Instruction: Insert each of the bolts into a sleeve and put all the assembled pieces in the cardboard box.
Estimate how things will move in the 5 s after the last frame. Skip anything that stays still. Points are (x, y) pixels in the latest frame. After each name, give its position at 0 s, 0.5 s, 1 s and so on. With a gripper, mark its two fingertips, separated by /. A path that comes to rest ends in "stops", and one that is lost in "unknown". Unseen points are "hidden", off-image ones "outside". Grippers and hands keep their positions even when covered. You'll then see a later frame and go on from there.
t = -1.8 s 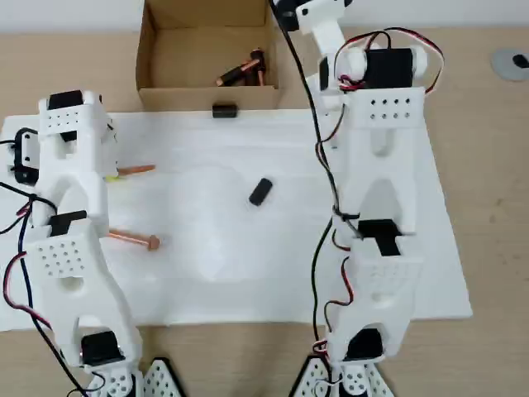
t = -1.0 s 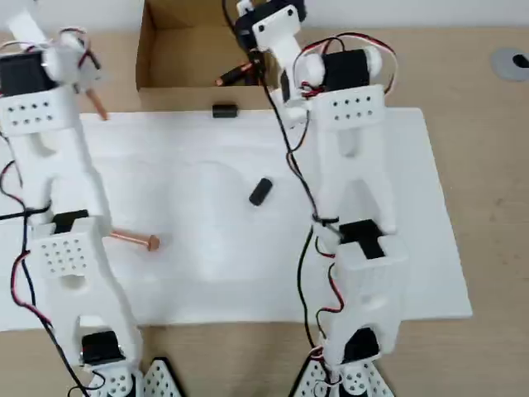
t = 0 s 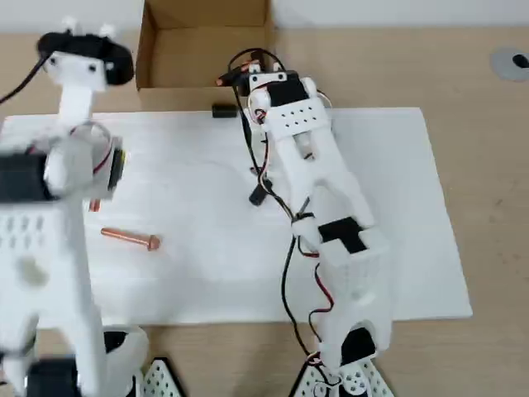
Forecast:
copper bolt: (98, 178) (89, 199) (80, 221) (74, 235) (77, 234) (79, 233) (79, 233) (79, 233) (78, 230) (78, 225) (78, 208)
black sleeve: (260, 191) (260, 191) (260, 191) (260, 191) (260, 190) (258, 187) (254, 189) (252, 181) (245, 149) hidden hidden
left gripper: (106, 162)/(93, 160) (94, 185)/(80, 187) (82, 208)/(67, 213) (75, 222)/(59, 229) (79, 222)/(63, 228) (81, 221)/(65, 227) (82, 221)/(65, 227) (82, 220)/(65, 226) (80, 217)/(62, 223) (78, 210)/(59, 217) (73, 191)/(54, 200)
right gripper: (253, 171)/(288, 162) (245, 168)/(282, 159) (236, 165)/(276, 156) (231, 165)/(273, 156) (233, 171)/(272, 164) (234, 177)/(269, 176) (244, 187)/(262, 183) (244, 181)/(260, 176) (235, 141)/(253, 137) (234, 103)/(252, 95) (235, 127)/(251, 118)

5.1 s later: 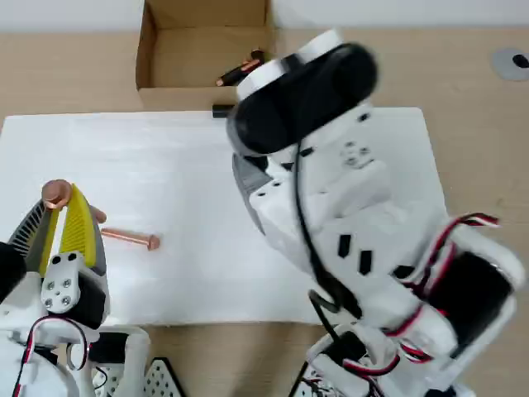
copper bolt: (79, 205) (83, 201) (98, 196) (129, 200) (147, 205) (178, 214) (178, 218) (177, 223) (178, 228) (185, 233) (194, 233)
black sleeve: hidden (240, 176) (192, 222) (191, 232) (195, 238) stops
left gripper: (72, 187)/(53, 197) (77, 183)/(58, 192) (89, 176)/(73, 187) (122, 179)/(104, 189) (142, 184)/(124, 191) (179, 194)/(161, 197) (179, 200)/(161, 202) (179, 210)/(159, 211) (185, 217)/(162, 215) (195, 220)/(170, 215) (203, 222)/(178, 215)
right gripper: (235, 132)/(251, 122) (232, 178)/(248, 168) (184, 228)/(201, 213) (182, 238)/(200, 222) (185, 244)/(203, 227) stops

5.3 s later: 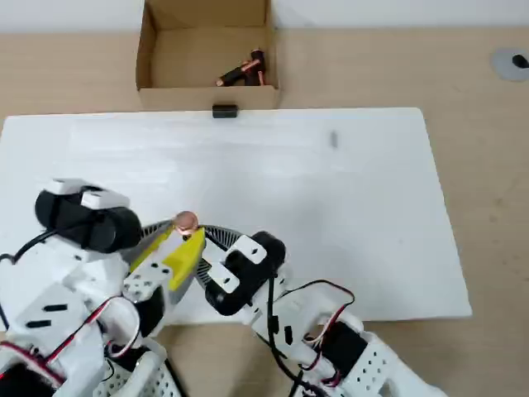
copper bolt: (194, 234) (198, 243) (199, 180) (200, 116) hidden hidden hidden hidden hidden hidden (242, 74)
black sleeve: (197, 239) (198, 241) hidden hidden hidden hidden hidden hidden hidden hidden (242, 85)
left gripper: (203, 228)/(176, 221) (170, 227)/(130, 222) (154, 223)/(115, 223) (138, 219)/(100, 223) (131, 218)/(94, 223) (131, 218)/(94, 223) (131, 218)/(94, 223) (139, 227)/(110, 218) (136, 237)/(118, 218) (131, 247)/(122, 220) (126, 257)/(126, 222)
right gripper: (187, 246)/(203, 227) (186, 246)/(203, 227) (188, 184)/(205, 169) (191, 122)/(207, 110) (211, 76)/(227, 68) (234, 62)/(251, 57) (226, 69)/(263, 54) (237, 64)/(276, 47) (291, 64)/(344, 43) (353, 66)/(426, 41) (416, 68)/(508, 38)

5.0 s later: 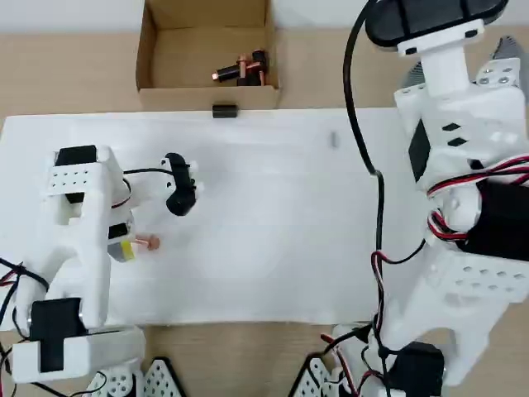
copper bolt: (131, 238) (136, 226) (136, 212) (136, 210) (137, 212) (137, 213) (131, 174) hidden hidden (40, 172) (35, 176)
left gripper: (126, 257)/(126, 222) (135, 261)/(133, 218) (134, 226)/(133, 203) (137, 216)/(135, 203) (141, 216)/(138, 205) (144, 218)/(141, 207) (134, 169)/(132, 158) (108, 132)/(100, 122) (84, 144)/(71, 142) (59, 157)/(41, 161) (45, 167)/(25, 173)
right gripper: (416, 68)/(508, 38) (416, 68)/(508, 38) (413, 76)/(497, 48) (412, 78)/(494, 50) (410, 80)/(491, 53) (407, 84)/(488, 57) (337, 98)/(399, 67) (263, 112)/(295, 99) (251, 116)/(273, 97) (239, 119)/(252, 95) (234, 122)/(242, 96)

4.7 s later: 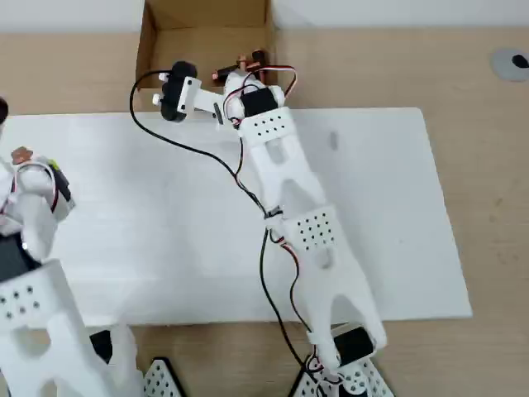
copper bolt: (40, 172) (31, 179) (21, 185) (21, 185) hidden hidden hidden hidden hidden hidden hidden
left gripper: (50, 162)/(30, 169) (41, 170)/(21, 176) (30, 173)/(11, 182) (30, 173)/(11, 182) (23, 174)/(5, 184) (11, 182)/(1, 192) (5, 188)/(0, 198) stops
right gripper: (235, 121)/(243, 94) (233, 122)/(241, 97) (231, 122)/(238, 98) (233, 121)/(237, 96) (230, 120)/(233, 94) (221, 125)/(223, 99) (219, 127)/(219, 102) (228, 123)/(229, 99) (231, 120)/(232, 99) (229, 120)/(229, 103) (233, 115)/(233, 100)

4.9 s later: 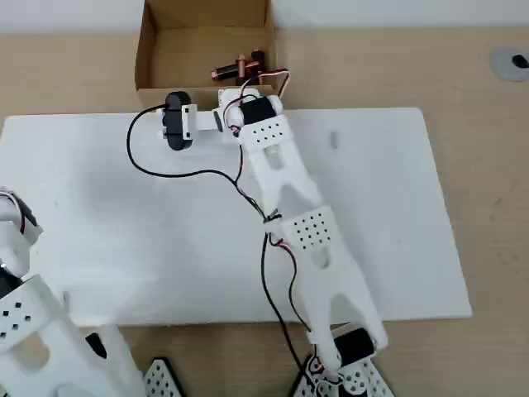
copper bolt: hidden hidden (18, 231) (58, 215) (107, 196) (140, 190) (164, 192) (166, 196) stops
black sleeve: hidden hidden hidden hidden (228, 213) (217, 219) (198, 229) (199, 226) (200, 223) (199, 223) (196, 219)
left gripper: (7, 189)/(0, 200) (3, 193)/(0, 203) (13, 215)/(1, 222) (56, 202)/(41, 208) (107, 180)/(90, 187) (141, 174)/(124, 180) (164, 178)/(146, 184) (167, 181)/(148, 187) stops
right gripper: (229, 118)/(228, 103) (247, 103)/(251, 87) (246, 67)/(261, 56) (236, 118)/(253, 106) (224, 190)/(241, 176) (208, 226)/(225, 210) (190, 237)/(207, 220) (191, 233)/(208, 217) (191, 231)/(209, 214) (190, 230)/(208, 214) (187, 226)/(205, 210)

